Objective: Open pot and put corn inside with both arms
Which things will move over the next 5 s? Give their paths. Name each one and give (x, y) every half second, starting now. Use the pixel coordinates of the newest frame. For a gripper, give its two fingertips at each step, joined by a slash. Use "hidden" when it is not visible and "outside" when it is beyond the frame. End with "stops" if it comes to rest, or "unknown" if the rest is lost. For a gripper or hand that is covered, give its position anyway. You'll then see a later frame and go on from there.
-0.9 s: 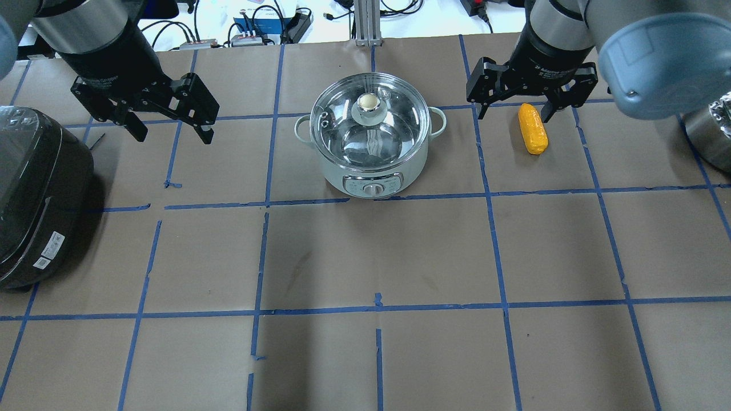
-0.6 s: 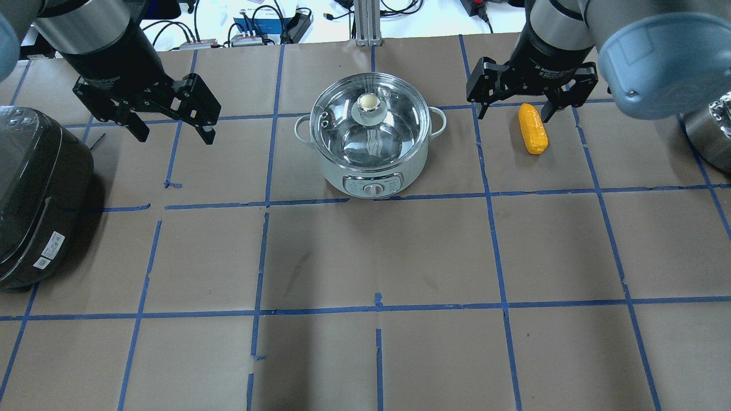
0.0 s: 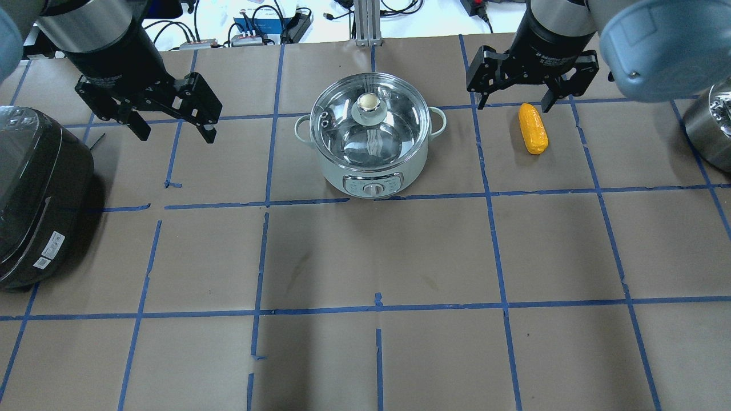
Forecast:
glass pot lid: (370, 121) (370, 121) (370, 121) (370, 121) (370, 121) (370, 121) (370, 119) (345, 107) (246, 106) (190, 121) (207, 141)
yellow corn cob: (532, 128) (532, 128) (532, 128) (532, 128) (534, 131) (539, 130) (551, 119) (547, 108) (459, 99) (381, 106) (371, 123)
robot's left gripper: (151, 136)/(210, 138) (192, 114)/(246, 114) (281, 95)/(330, 88) (339, 106)/(383, 96) (346, 112)/(387, 102) (348, 112)/(387, 103) (356, 111)/(382, 105) (345, 89)/(370, 84) (235, 73)/(260, 70) (172, 110)/(194, 109) (191, 134)/(211, 133)
robot's right gripper: (481, 104)/(539, 107) (505, 95)/(562, 97) (524, 87)/(570, 85) (519, 120)/(555, 116) (521, 134)/(546, 131) (527, 133)/(542, 131) (537, 119)/(553, 117) (549, 108)/(568, 106) (469, 90)/(488, 88) (369, 105)/(386, 103) (362, 129)/(378, 127)

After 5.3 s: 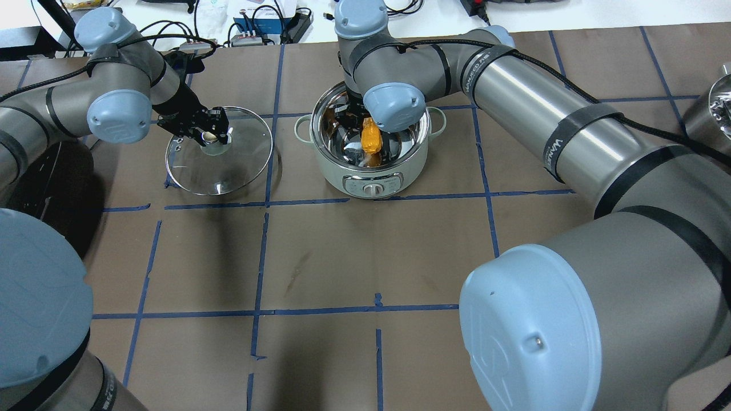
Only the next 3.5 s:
robot's left gripper: (205, 142)/(224, 140) (209, 137)/(228, 136) (208, 139)/(228, 138) (197, 135)/(229, 134) (177, 134)/(218, 133) (165, 136)/(218, 139) (148, 142)/(206, 146) (142, 135)/(201, 139)
robot's right gripper: (363, 133)/(379, 131) (351, 122)/(390, 117) (383, 91)/(430, 88) (469, 108)/(525, 107) (485, 129)/(541, 129) (485, 124)/(546, 123) (485, 121)/(547, 120) (486, 111)/(548, 111)

